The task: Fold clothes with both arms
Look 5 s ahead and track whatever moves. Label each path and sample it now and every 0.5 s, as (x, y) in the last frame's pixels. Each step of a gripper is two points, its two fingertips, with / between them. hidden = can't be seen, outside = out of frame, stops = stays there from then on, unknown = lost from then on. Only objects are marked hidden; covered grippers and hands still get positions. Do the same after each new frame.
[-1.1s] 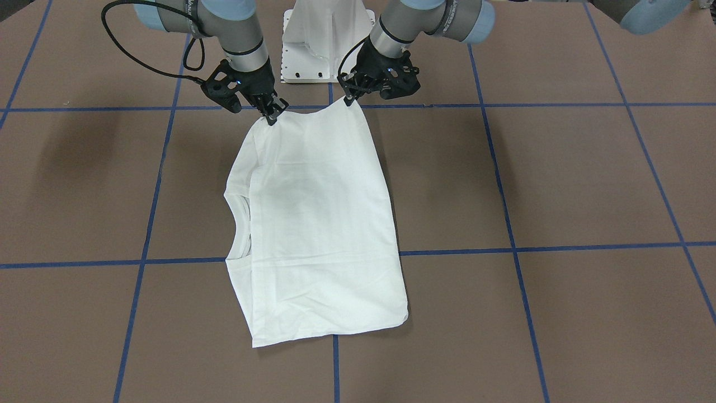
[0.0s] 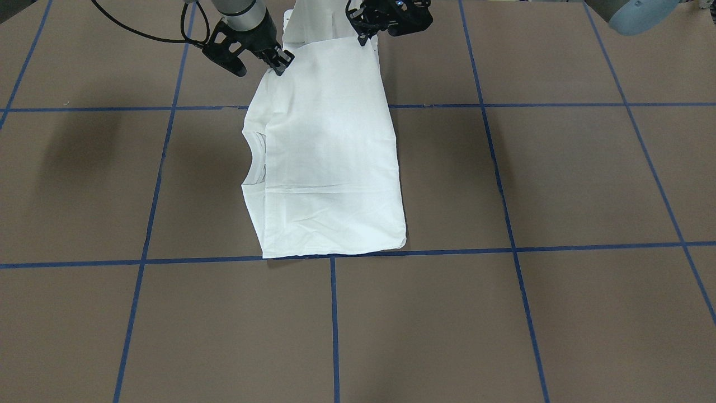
white T-shirt: (327, 154) (326, 169) (326, 184) (326, 194) (327, 199) stops
robot's left gripper: (362, 46)/(361, 46) (376, 88)/(375, 88) (386, 123)/(385, 123) (392, 155)/(392, 155) (396, 182)/(395, 182) (392, 193)/(391, 193) (392, 194)/(391, 194) (401, 198)/(393, 201) (436, 204)/(405, 220) (497, 219)/(460, 230) (642, 236)/(595, 238)
robot's right gripper: (281, 74)/(279, 73) (276, 111)/(274, 110) (278, 141)/(276, 140) (280, 165)/(278, 164) (281, 191)/(279, 190) (283, 200)/(281, 199) (290, 209)/(288, 208) (290, 220)/(274, 208) (298, 221)/(268, 200) (257, 243)/(220, 227) (99, 271)/(48, 265)

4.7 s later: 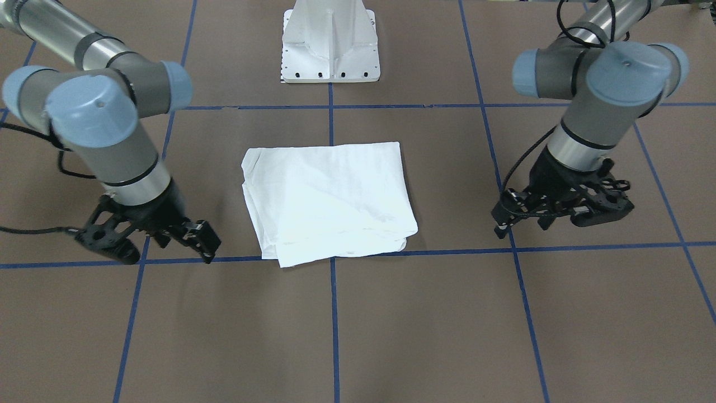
robot's left gripper: (538, 227)/(498, 235) (688, 231)/(638, 231) outside outside outside outside stops
robot's right gripper: (212, 258)/(171, 244) (47, 267)/outside outside outside outside outside outside outside outside stops

